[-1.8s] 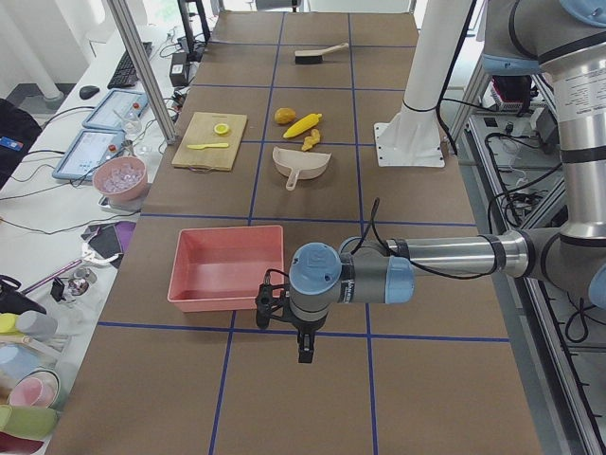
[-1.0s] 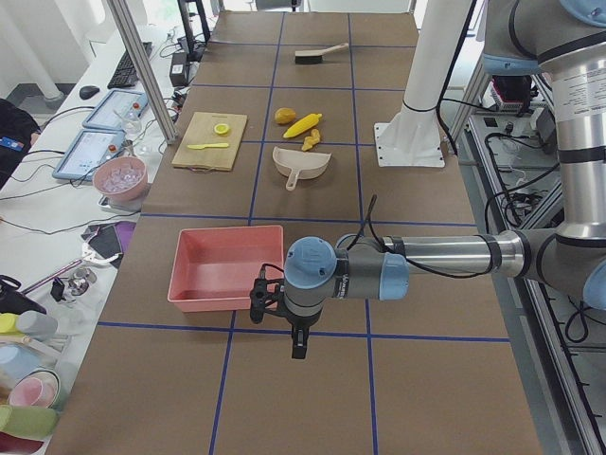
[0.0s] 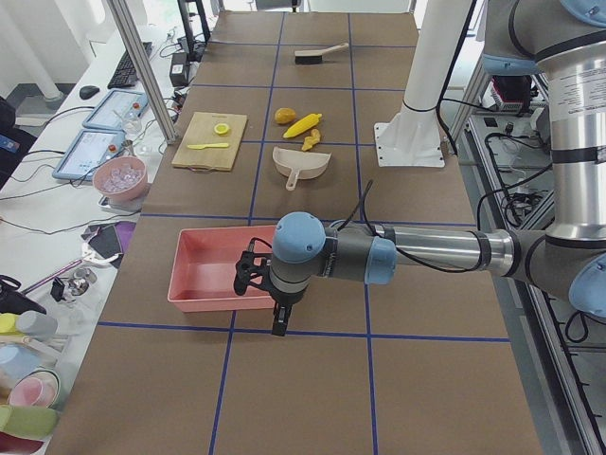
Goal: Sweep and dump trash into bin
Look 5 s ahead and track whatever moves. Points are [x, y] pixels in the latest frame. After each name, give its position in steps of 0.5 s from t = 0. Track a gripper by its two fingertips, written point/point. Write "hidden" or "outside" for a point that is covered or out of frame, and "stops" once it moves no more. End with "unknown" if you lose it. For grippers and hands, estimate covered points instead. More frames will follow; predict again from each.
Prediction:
beige hand brush with black bristles: [315, 54] [315, 54] [315, 54] [315, 54] [315, 54] [315, 54] [315, 54] [315, 56] [315, 58] [313, 63] [303, 76]
robot's left gripper: [278, 328]/[285, 292] [244, 275]/[260, 245] [225, 204]/[249, 185] [245, 160]/[270, 151] [258, 143]/[284, 137] [262, 153]/[288, 151] [282, 166]/[305, 165] [289, 171]/[311, 172] stops
robot's right gripper: [295, 11]/[294, 3] [299, 13]/[298, 6] [304, 20]/[305, 14] [309, 40]/[311, 33] [323, 44]/[324, 37] [332, 49]/[332, 41] [337, 53]/[336, 45] [338, 53]/[338, 48] [339, 53]/[338, 51] [338, 60]/[337, 58] [328, 74]/[328, 72]

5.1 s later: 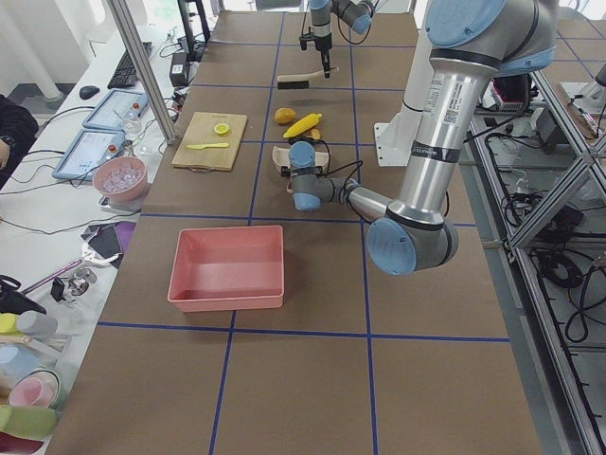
beige hand brush with black bristles: [301, 79] [295, 92] [296, 102] [297, 110] [300, 118] [303, 124] [304, 120] [305, 114] [309, 107] [322, 102] [329, 108]
yellow corn cob: [302, 125] [302, 125] [304, 125] [307, 126] [311, 127] [318, 130] stops
yellow-brown potato: [285, 116] [285, 116] [286, 121] [286, 126] [288, 133] [290, 140] [291, 140] [291, 137] [292, 135] stops
yellow ginger root: [312, 139] [312, 139] [312, 139] [313, 139] [316, 141] [322, 144] stops
robot's right gripper: [327, 77]/[326, 75] [321, 90]/[320, 87] [323, 100]/[322, 97] [324, 109]/[323, 106] [327, 113]/[326, 110] [331, 118]/[329, 115] [332, 120]/[330, 118] [331, 114]/[329, 111] [336, 99]/[335, 96] [349, 100]/[350, 97] [357, 105]/[358, 101]

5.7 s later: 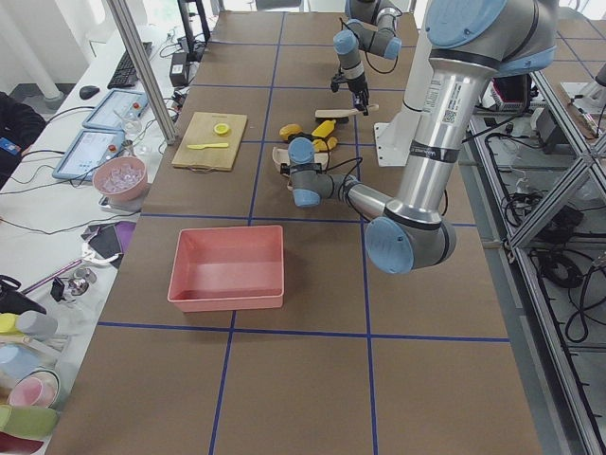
beige hand brush with black bristles: [339, 115] [329, 123] [318, 132] [313, 136] [313, 134] [313, 132] [308, 116] [301, 109] [292, 118] [285, 127] [293, 133]
yellow corn cob: [322, 131] [310, 138] [298, 145] [291, 150] [290, 151] stops
yellow-brown potato: [291, 132] [287, 133] [283, 134] [282, 135] [282, 135] [283, 135] [283, 135] [283, 135] [284, 137] [285, 139] [285, 146]
yellow ginger root: [326, 145] [322, 148] [318, 151] stops
robot's right gripper: [365, 114]/[366, 111] [353, 125]/[355, 121] [343, 134]/[345, 130] [337, 139]/[339, 135] [339, 135]/[341, 131] [341, 130]/[343, 126] [335, 111]/[336, 107] [328, 107]/[327, 103] [313, 115]/[312, 111] [313, 125]/[312, 121] [322, 132]/[321, 128]

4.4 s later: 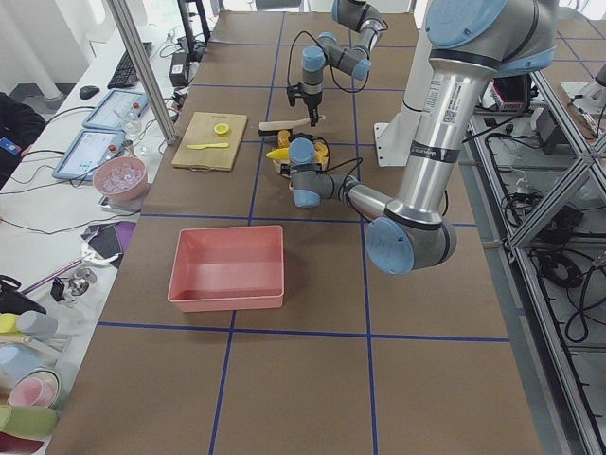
beige hand brush with black bristles: [284, 126] [292, 132] [300, 137] [303, 138] [305, 138] [309, 121] [312, 102] [304, 84] [299, 68] [302, 59] [305, 49]
beige dustpan: [299, 165] [299, 165] [299, 165] [299, 164] [299, 162] [300, 159] [299, 153] [293, 140] [285, 126] [271, 111] [257, 99]
yellow corn cob: [289, 153] [291, 155] [294, 157] [295, 157] [296, 156] [297, 153] [296, 147] [288, 135] [279, 122] [269, 109] [259, 98]
yellow-brown potato: [285, 138] [285, 145] [285, 151] [285, 153] [285, 153] [285, 150] [285, 144] [278, 131] [270, 118] [256, 107] [242, 99]
yellow ginger root: [315, 152] [316, 153] [317, 153] [318, 152] [318, 151] [319, 147] [319, 142] [314, 128] [306, 114] [293, 96] [281, 80]
robot's left gripper: [290, 173]/[312, 173] [290, 173]/[312, 173] [290, 173]/[312, 173] [290, 173]/[313, 172] [292, 171]/[311, 171] [298, 171]/[306, 171] [299, 166]/[307, 166] [298, 153]/[306, 153] [286, 142]/[294, 141] [278, 130]/[287, 127] [264, 123]/[273, 121]
robot's right gripper: [311, 124]/[310, 120] [321, 131]/[320, 127] [329, 136]/[328, 132] [333, 137]/[332, 133] [334, 137]/[333, 133] [339, 121]/[338, 116] [340, 99]/[340, 95] [330, 83]/[330, 79] [323, 69]/[323, 65] [325, 55]/[325, 52] [328, 50]/[328, 48]

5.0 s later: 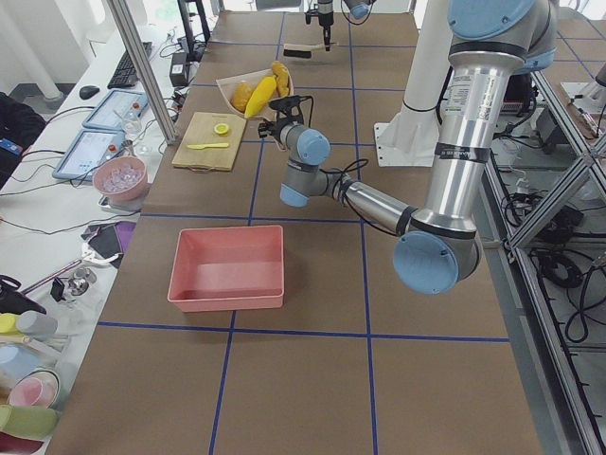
beige dustpan: [258, 98] [248, 130] [238, 162] [231, 191] [232, 207] [232, 222] [240, 212] [245, 207] [249, 203] [248, 199] [250, 193]
yellow corn cob: [259, 97] [252, 130] [245, 163] [239, 193] [235, 213] [232, 233] [242, 224] [237, 262] [232, 291] stops
yellow-brown potato: [242, 97] [235, 134] [228, 172] [223, 206] [223, 230] [223, 252] [234, 242] [216, 249] [202, 255] stops
yellow ginger root: [281, 79] [268, 107] [255, 136] [243, 162] [231, 182] [221, 201] [231, 194] [230, 232] [229, 264] stops
robot's left gripper: [265, 122]/[274, 120] [260, 139]/[269, 135] [261, 177]/[268, 171] [260, 216]/[266, 206] [262, 228]/[264, 216] [264, 224]/[263, 213] [273, 215]/[271, 204] [282, 201]/[278, 191] [283, 198]/[278, 188] stops
robot's right gripper: [328, 50]/[328, 48] [331, 47]/[332, 45] [335, 45]/[335, 42] [335, 46]/[335, 43] [335, 46]/[335, 44] [335, 46]/[335, 44] [335, 47]/[335, 43] [330, 42]/[330, 36] [321, 24]/[321, 17] [312, 3]/outside outside

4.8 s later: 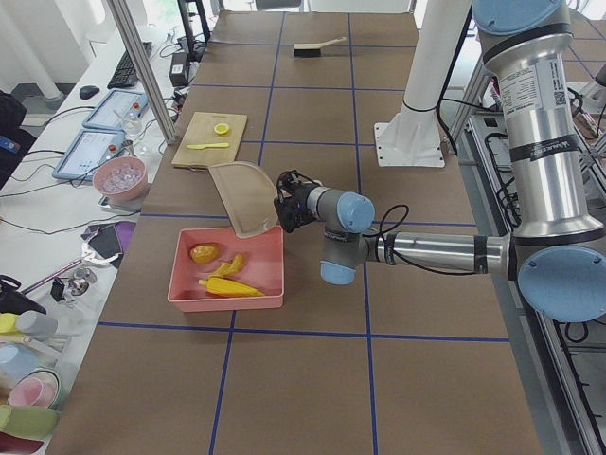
beige dustpan: [248, 197] [252, 186] [257, 175] [272, 175] [286, 175] [292, 170] [292, 161] stops
robot's left gripper: [282, 195]/[279, 185] [280, 200]/[283, 190] [275, 201]/[283, 195] [271, 201]/[281, 198] [286, 195]/[295, 194] [299, 184]/[308, 184] [290, 171]/[299, 171] [281, 163]/[289, 164] [283, 162]/[291, 163] stops

